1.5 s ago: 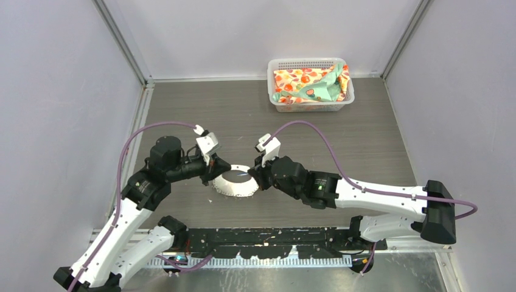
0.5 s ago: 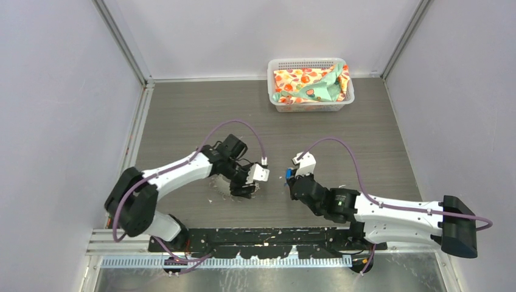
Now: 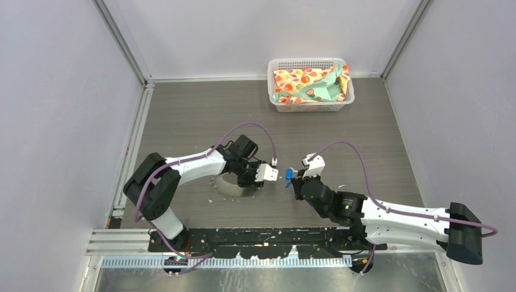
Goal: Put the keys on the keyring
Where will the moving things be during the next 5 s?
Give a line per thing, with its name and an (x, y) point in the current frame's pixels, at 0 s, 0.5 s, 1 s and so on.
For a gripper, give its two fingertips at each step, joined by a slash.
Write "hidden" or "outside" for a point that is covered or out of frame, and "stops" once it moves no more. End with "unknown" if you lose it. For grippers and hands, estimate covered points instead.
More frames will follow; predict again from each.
large flat metal keyring disc: (235, 184) (236, 184) (237, 183) (238, 183) (238, 183) (239, 184) (249, 177) (253, 181) (267, 183) (272, 167) (262, 157)
key with blue tag: (289, 183) (289, 183) (290, 182) (290, 181) (291, 182) (292, 182) (296, 180) (296, 168) (290, 162) (281, 166) (278, 161)
robot's left gripper: (257, 178)/(255, 187) (258, 181)/(255, 189) (258, 186)/(256, 192) (259, 185)/(258, 190) (260, 185)/(259, 190) (260, 187)/(260, 189) (265, 175)/(265, 175) (264, 162)/(264, 162) (262, 166)/(262, 167) (264, 160)/(264, 161) (268, 148)/(268, 149)
robot's right gripper: (293, 179)/(293, 179) (293, 179)/(293, 179) (294, 178)/(294, 178) (295, 178)/(295, 178) (295, 179)/(295, 179) (296, 179)/(296, 179) (298, 177)/(298, 177) (301, 165)/(301, 165) (294, 154)/(294, 154) (281, 159)/(281, 159) (279, 155)/(279, 155)

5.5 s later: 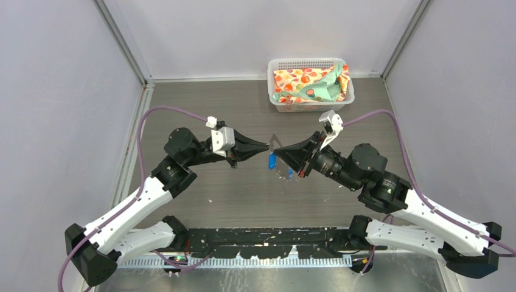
large flat metal keyring disc: (282, 159) (277, 161) (274, 160) (268, 161) (262, 160) (268, 161) stops

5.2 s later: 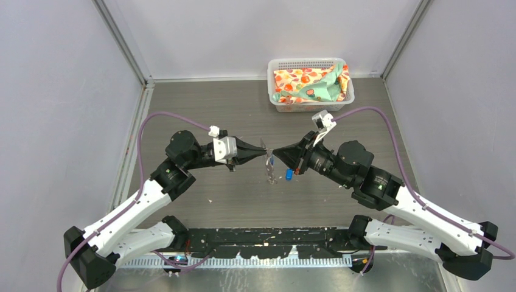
robot's right gripper: (275, 150)/(275, 150) (274, 150)/(274, 150) (273, 151)/(273, 151) (272, 153)/(272, 153) (272, 157)/(282, 149) (275, 148)/(282, 139) (272, 148)/(276, 139) (266, 149)/(267, 142) (267, 146)/(267, 146) (268, 147)/(268, 147) (267, 157)/(267, 157)

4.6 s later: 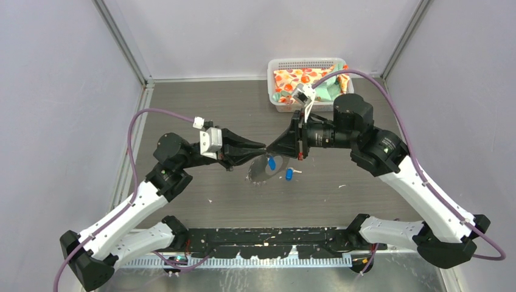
large flat metal keyring disc: (267, 166) (267, 174) (269, 177) (266, 177) (263, 179) (263, 179) (261, 181) (267, 174) (267, 166) (267, 160) (270, 158)
key with blue tag: (272, 162) (269, 168) (269, 172) (268, 171) (268, 171) (268, 172) (268, 171) (268, 166) (271, 157) (273, 151) (274, 150)
robot's left gripper: (265, 145)/(265, 149) (262, 151)/(261, 160) (262, 155)/(259, 163) (263, 154)/(260, 163) (264, 157)/(261, 165) (264, 160)/(262, 165) (264, 163)/(264, 164) (265, 159)/(265, 159) (268, 145)/(267, 146) (269, 138)/(269, 139) (269, 137)/(269, 137)
robot's right gripper: (268, 148)/(268, 148) (267, 159)/(267, 159) (267, 160)/(267, 160) (265, 160)/(265, 160) (265, 160)/(265, 160) (264, 160)/(264, 160) (264, 160)/(264, 160) (265, 152)/(269, 147) (279, 143)/(284, 138) (273, 139)/(277, 135) (272, 135)/(273, 134)

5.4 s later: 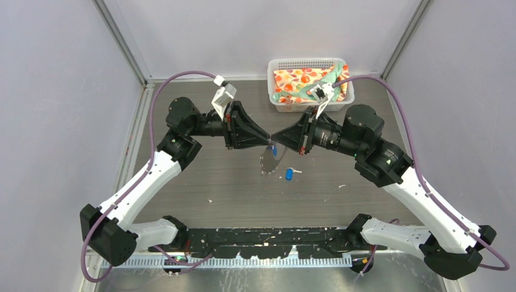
large flat metal keyring disc: (272, 156) (268, 166) (270, 177) (271, 177) (272, 174) (268, 172) (272, 169) (275, 164) (275, 162) (270, 164) (266, 168)
key with blue tag: (274, 149) (271, 160) (276, 167) (277, 168) (275, 168) (276, 167) (278, 160) (281, 151) (279, 153) (280, 159) (278, 160)
robot's left gripper: (269, 136)/(269, 141) (270, 150)/(266, 158) (268, 148)/(265, 157) (269, 159)/(265, 167) (270, 157)/(268, 163) (271, 157)/(270, 158) (273, 153)/(273, 153) (275, 140)/(275, 141) (273, 142)/(273, 143) (273, 143)/(272, 143) (271, 144)/(269, 151)
robot's right gripper: (273, 136)/(273, 136) (267, 149)/(267, 149) (272, 155)/(272, 155) (273, 155)/(273, 155) (272, 156)/(272, 156) (270, 157)/(270, 157) (278, 150)/(283, 146) (279, 139)/(284, 135) (274, 145)/(277, 141) (276, 145)/(276, 145) (271, 150)/(271, 150)

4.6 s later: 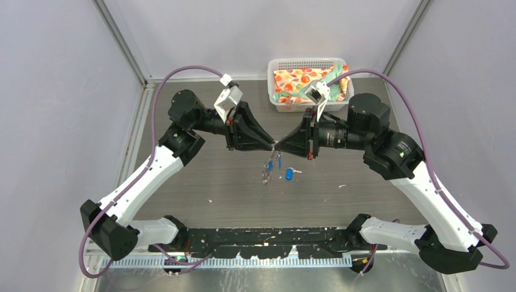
large flat metal keyring disc: (269, 165) (265, 169) (276, 168) (270, 171) (264, 173) (267, 173) (271, 172) (273, 168) (270, 164) (269, 182) (269, 186)
key with blue tag: (280, 160) (278, 160) (279, 164) (278, 164) (277, 165) (278, 166) (278, 165) (279, 157) (277, 157) (280, 195) (281, 205)
robot's left gripper: (274, 141)/(272, 146) (270, 147)/(268, 152) (270, 144)/(266, 160) (272, 149)/(270, 157) (271, 152)/(270, 155) (271, 153)/(270, 154) (272, 152)/(272, 153) (273, 143)/(273, 144) (270, 143)/(270, 143) (265, 142)/(265, 142) (255, 161)/(254, 168)
robot's right gripper: (276, 145)/(276, 145) (272, 152)/(272, 152) (275, 154)/(275, 154) (274, 154)/(274, 154) (273, 154)/(273, 154) (273, 154)/(273, 154) (273, 155)/(275, 153) (280, 147)/(284, 142) (282, 149)/(285, 145) (278, 147)/(283, 140) (291, 202)/(301, 200)

